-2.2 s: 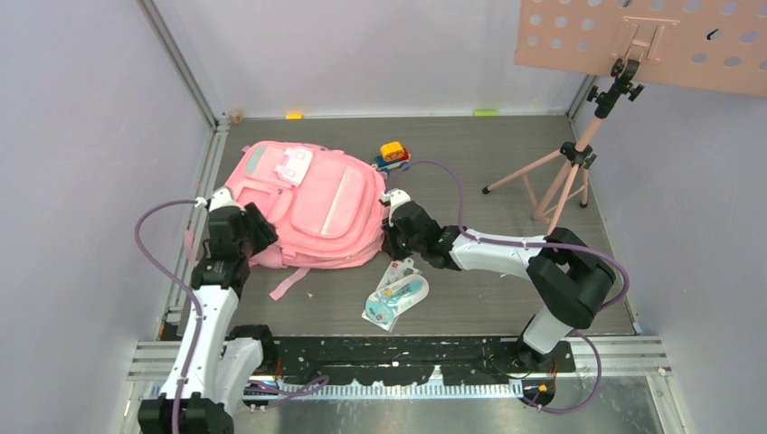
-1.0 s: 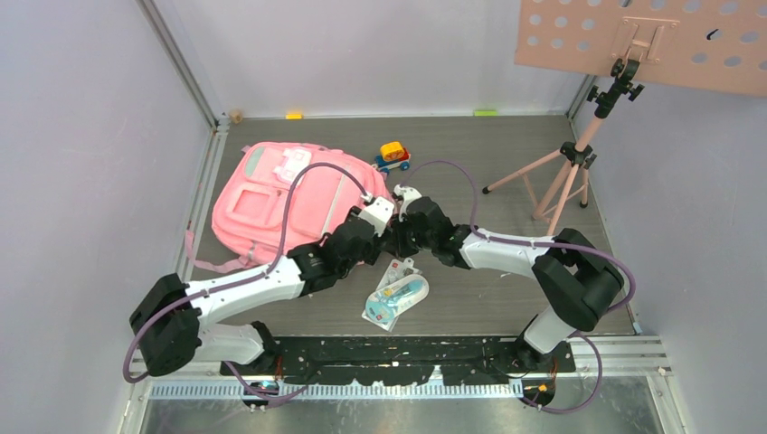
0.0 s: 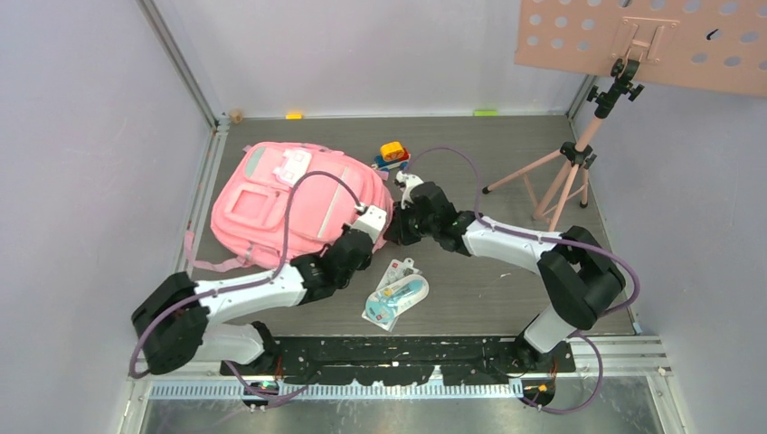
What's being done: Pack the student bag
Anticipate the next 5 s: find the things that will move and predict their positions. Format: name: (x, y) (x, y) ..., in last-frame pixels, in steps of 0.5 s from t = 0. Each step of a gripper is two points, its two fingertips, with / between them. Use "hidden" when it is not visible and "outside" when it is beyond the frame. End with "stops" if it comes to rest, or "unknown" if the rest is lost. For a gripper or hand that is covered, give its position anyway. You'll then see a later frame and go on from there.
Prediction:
pink backpack: (301, 205) (296, 206) (293, 208) (290, 208) (288, 208) (288, 211) (288, 214) (288, 220) stops
robot's left gripper: (360, 238)/(361, 238) (327, 247)/(329, 247) (297, 244)/(315, 247) (346, 232)/(369, 242) (357, 229)/(376, 239) (362, 238)/(363, 238) (350, 248)/(351, 248) (333, 267)/(337, 267) (325, 271)/(349, 279) (345, 270)/(348, 271) (339, 269)/(340, 270)
robot's right gripper: (388, 235)/(389, 235) (373, 226)/(373, 226) (380, 227)/(380, 227) (378, 240)/(379, 239) (380, 240)/(381, 239) (385, 239)/(386, 239) (380, 241)/(380, 241) (374, 270)/(375, 270) (378, 273)/(378, 273) (380, 264)/(390, 259) (372, 269)/(388, 259)

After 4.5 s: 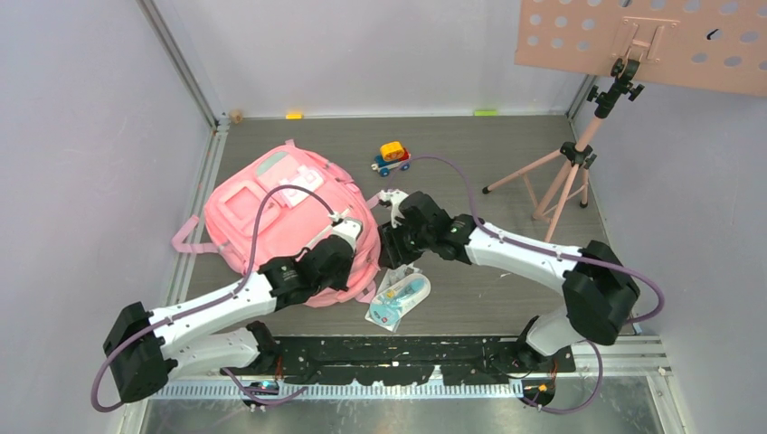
robot's left gripper: (346, 269)/(347, 270) (339, 270)/(340, 270) (335, 271)/(336, 271) (333, 266)/(334, 267) (338, 262)/(340, 262) (343, 258)/(360, 265) (358, 260)/(362, 262) (353, 266)/(359, 269) (356, 272)/(357, 272) (345, 273)/(346, 274) (304, 270)/(325, 273)
robot's right gripper: (380, 263)/(391, 257) (370, 269)/(385, 258) (365, 265)/(367, 264) (367, 257)/(368, 256) (375, 252)/(375, 252) (380, 262)/(380, 262) (379, 268)/(379, 267) (374, 277)/(375, 277) (371, 280)/(372, 280) (362, 285)/(368, 280) (385, 236)/(409, 228)

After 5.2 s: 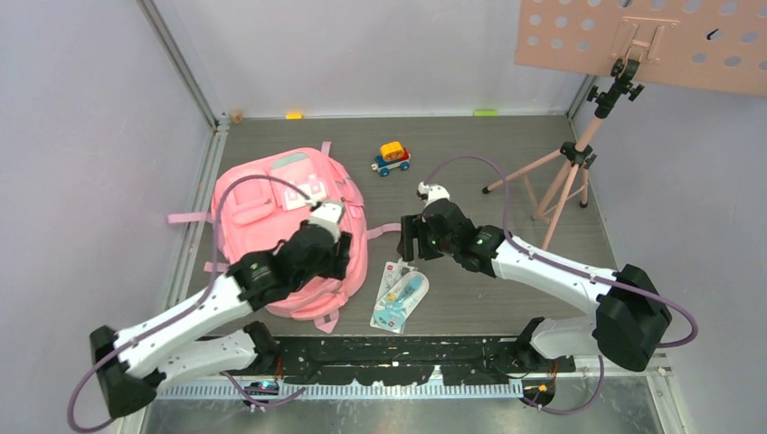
robot's left gripper: (326, 250)/(348, 258) (343, 248)/(366, 263) (330, 251)/(345, 258) (323, 261)/(334, 266) (320, 248)/(321, 248) (320, 246)/(321, 246) (316, 244)/(317, 244) (318, 239)/(319, 239) (306, 234)/(327, 237) (299, 280)/(319, 276) (301, 298)/(319, 291)
robot's right gripper: (399, 249)/(425, 243) (411, 246)/(438, 243) (416, 250)/(442, 248) (415, 253)/(440, 250) (370, 278)/(390, 265) (309, 299)/(327, 283) (302, 280)/(310, 275) (324, 287)/(348, 269) (358, 228)/(384, 217) (356, 227)/(378, 228) (323, 250)/(341, 253)

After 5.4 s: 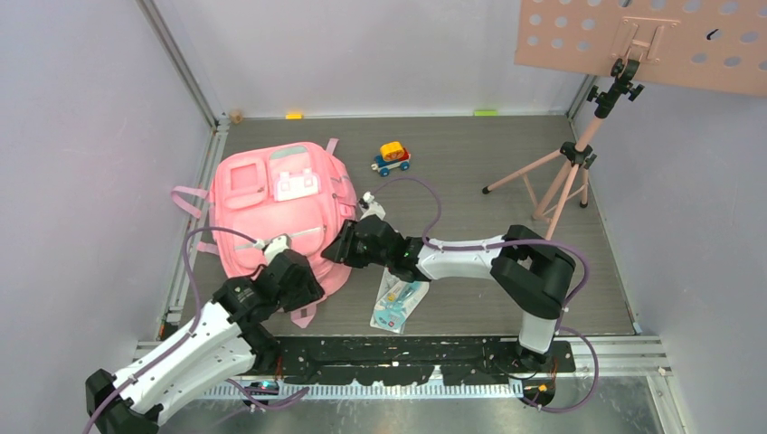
robot's left gripper: (306, 296)/(321, 289) (311, 288)/(317, 286) (311, 287)/(312, 286) (304, 291)/(305, 290) (313, 290)/(315, 289) (343, 273)/(345, 272) (343, 258)/(363, 254) (322, 264)/(345, 264) (319, 272)/(338, 273) (324, 272)/(331, 273) (325, 270)/(326, 270)
robot's right gripper: (324, 253)/(334, 256) (324, 253)/(329, 254) (328, 250)/(333, 250) (334, 242)/(338, 242) (339, 237)/(343, 238) (343, 237)/(347, 237) (359, 230)/(377, 230) (360, 268)/(381, 258) (352, 272)/(367, 260) (348, 266)/(358, 257) (355, 261)/(355, 261)

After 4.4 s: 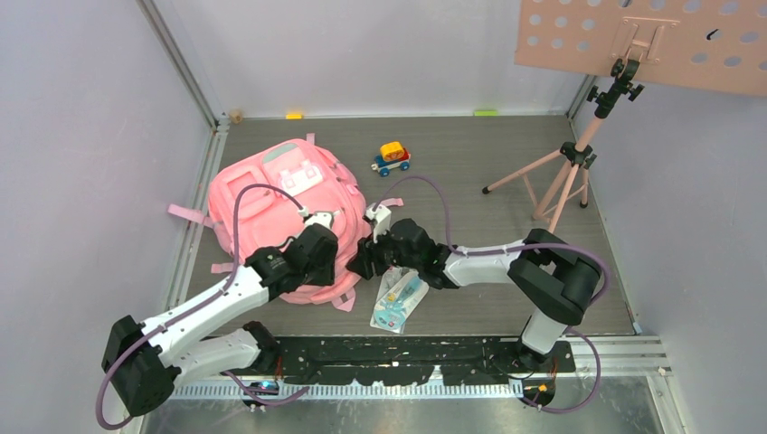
robot's left gripper: (323, 272)/(333, 273) (325, 271)/(326, 271) (317, 265)/(318, 265) (299, 264)/(300, 264) (290, 267)/(291, 266) (280, 264)/(308, 263) (261, 235)/(297, 225) (224, 245)/(258, 224) (235, 236)/(258, 221) (248, 218)/(262, 210) (242, 205)/(271, 191)
robot's right gripper: (348, 266)/(359, 256) (353, 263)/(354, 262) (371, 239)/(371, 238) (367, 209)/(367, 209) (356, 203)/(357, 202) (361, 208)/(377, 197) (355, 188)/(375, 179) (310, 215)/(329, 205) (303, 219)/(320, 207) (328, 245)/(343, 232) (350, 242)/(364, 227)

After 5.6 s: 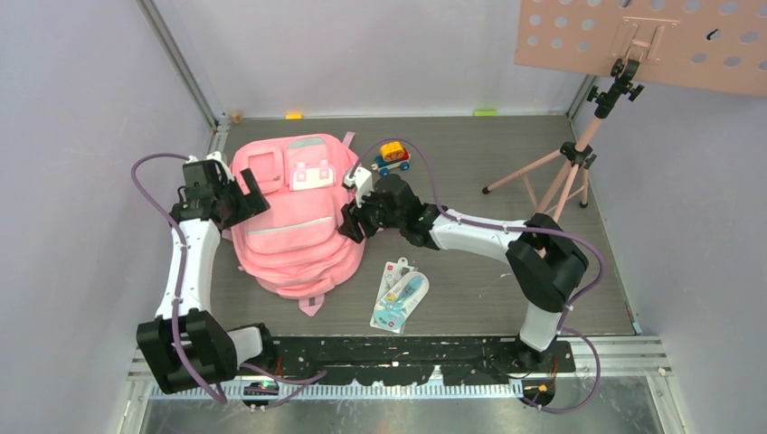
pink backpack: (297, 216) (297, 216) (297, 216) (298, 216) (299, 216) (301, 215) (308, 210) (318, 204) stops
robot's left gripper: (238, 219)/(268, 205) (243, 223)/(266, 212) (244, 226)/(257, 220) (252, 226)/(253, 225) (254, 227)/(255, 226) (255, 226)/(256, 225) (272, 223)/(273, 222) (300, 227)/(301, 226) (304, 228)/(305, 227) (300, 227)/(301, 226) (296, 230)/(306, 224)
robot's right gripper: (339, 231)/(350, 218) (334, 238)/(345, 222) (335, 236)/(343, 225) (338, 235)/(340, 232) (337, 254)/(339, 252) (312, 263)/(315, 260) (318, 255)/(321, 253) (347, 253)/(350, 251) (326, 266)/(328, 264) (309, 265)/(311, 263) (297, 261)/(310, 255)

